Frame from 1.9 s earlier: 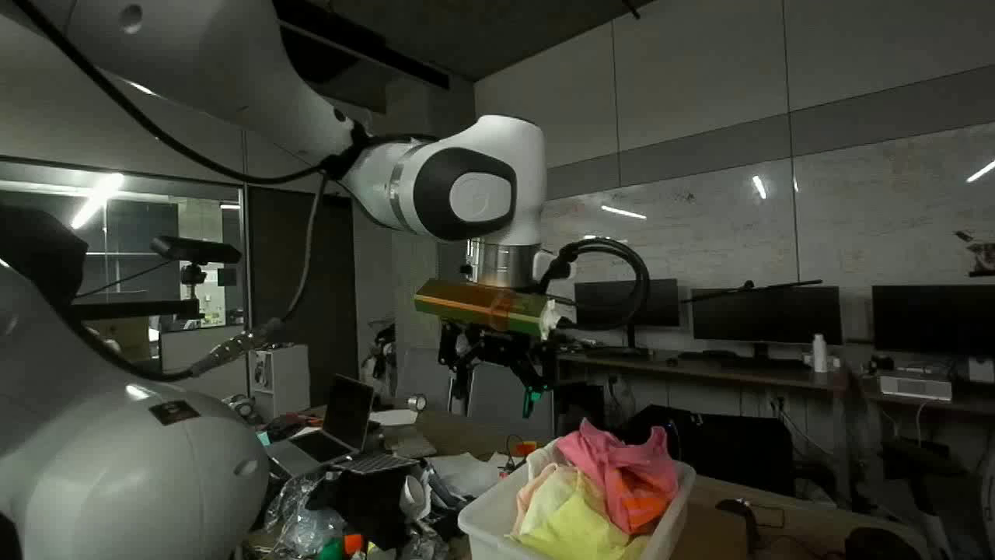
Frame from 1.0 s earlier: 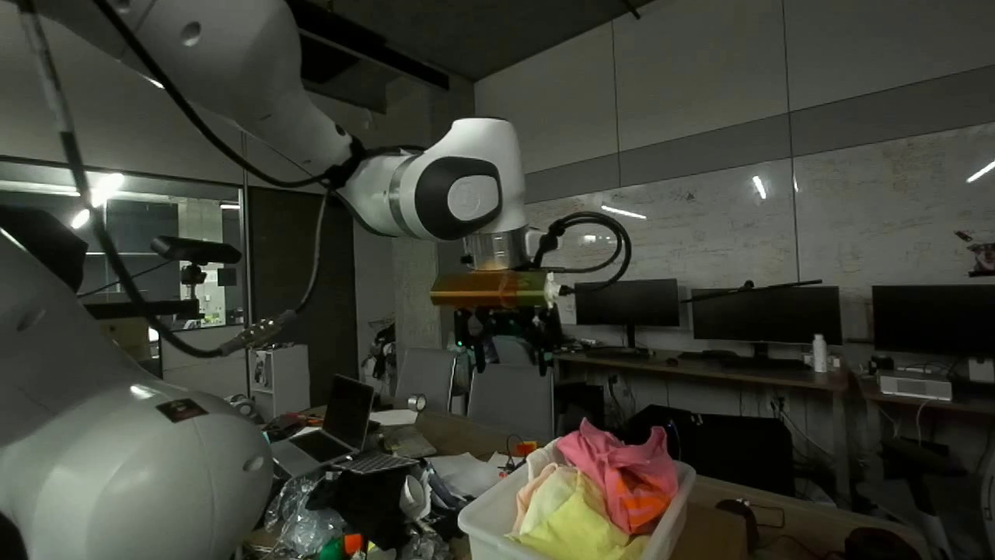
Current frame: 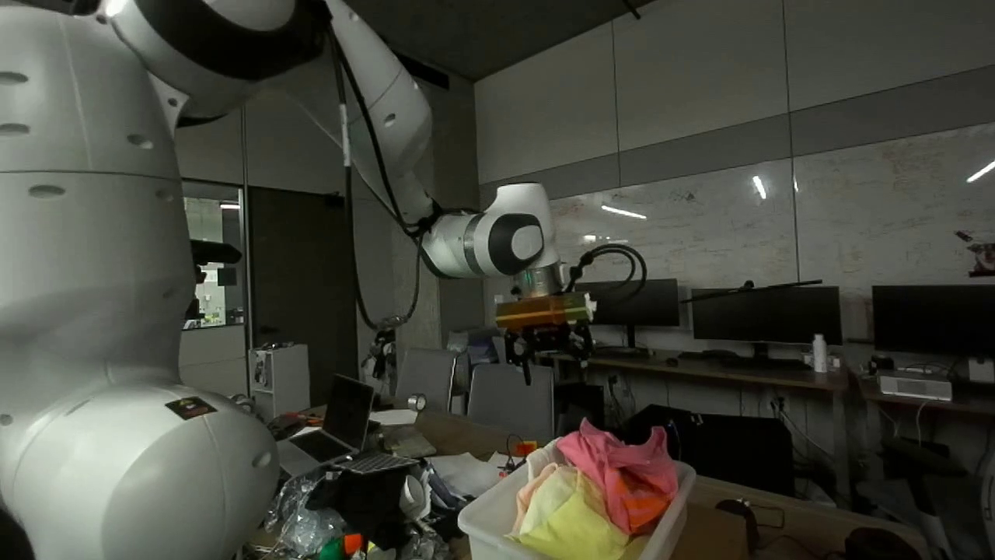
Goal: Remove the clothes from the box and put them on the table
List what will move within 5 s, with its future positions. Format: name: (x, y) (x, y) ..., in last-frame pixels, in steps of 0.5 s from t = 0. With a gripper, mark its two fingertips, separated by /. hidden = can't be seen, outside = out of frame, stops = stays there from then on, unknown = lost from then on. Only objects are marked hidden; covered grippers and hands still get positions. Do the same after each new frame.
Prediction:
pink cloth: (623, 471) (623, 471) (623, 472) (622, 474) (621, 476) (617, 466) (609, 442) (592, 388) (533, 377) (462, 399) (424, 427)
gripper: (579, 377)/(531, 382) (597, 421)/(548, 421) (609, 443)/(560, 441) (616, 455)/(568, 454) (609, 463)/(583, 463) (605, 459)/(601, 459) (605, 408)/(601, 408) (590, 324)/(586, 325) (550, 288)/(547, 289) (464, 335)/(460, 335) (433, 360)/(429, 360)

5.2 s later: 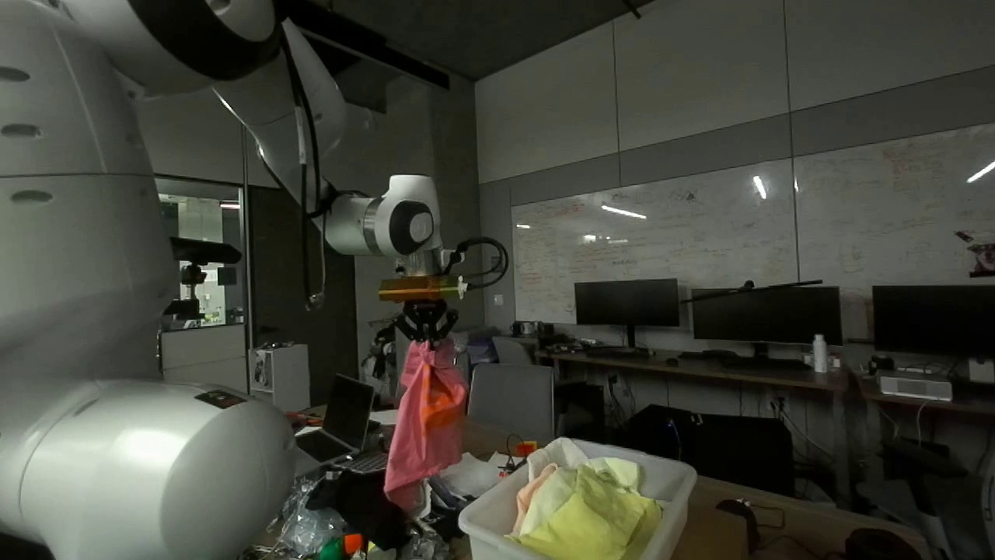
yellow cloth: (592, 518) (592, 518) (592, 518) (592, 518) (589, 518) (588, 520) (586, 523) (587, 524) (587, 525) (583, 515) (575, 483)
gripper: (433, 356)/(429, 357) (437, 354)/(427, 354) (465, 376)/(430, 376) (522, 418)/(477, 413) (559, 474)/(511, 462) (592, 498)/(543, 488) (616, 490)/(567, 490) (604, 499)/(556, 497) (590, 518)/(560, 513) (581, 503)/(573, 502) (574, 442)/(566, 441)

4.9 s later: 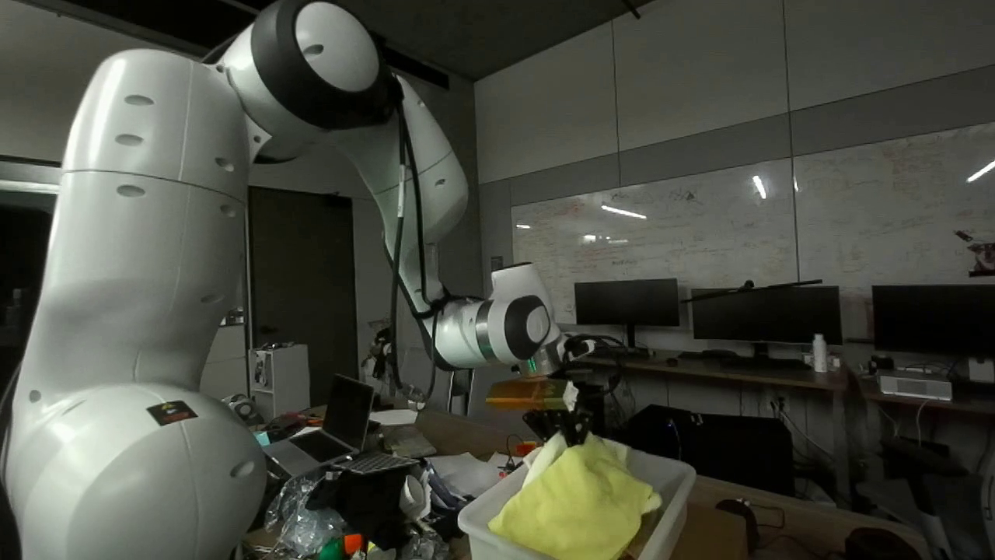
yellow cloth: (575, 499) (573, 440) (566, 385) (535, 355) (473, 342) (415, 348) (445, 408) hidden hidden hidden hidden
peach cloth: (541, 474) hidden hidden hidden (429, 320) (385, 323) (402, 402) (424, 537) (424, 548) stops
cream white cloth: (571, 485) (561, 453) (550, 423) (527, 407) (477, 396) (377, 412) (412, 468) hidden hidden hidden hidden
gripper: (575, 461)/(568, 461) (573, 389)/(566, 389) (565, 330)/(559, 330) (532, 302)/(525, 303) (467, 293)/(461, 294) (405, 299)/(399, 299) (426, 308)/(417, 308) (454, 319)/(423, 321) (471, 359)/(424, 362) (477, 376)/(422, 376) (503, 373)/(446, 374)

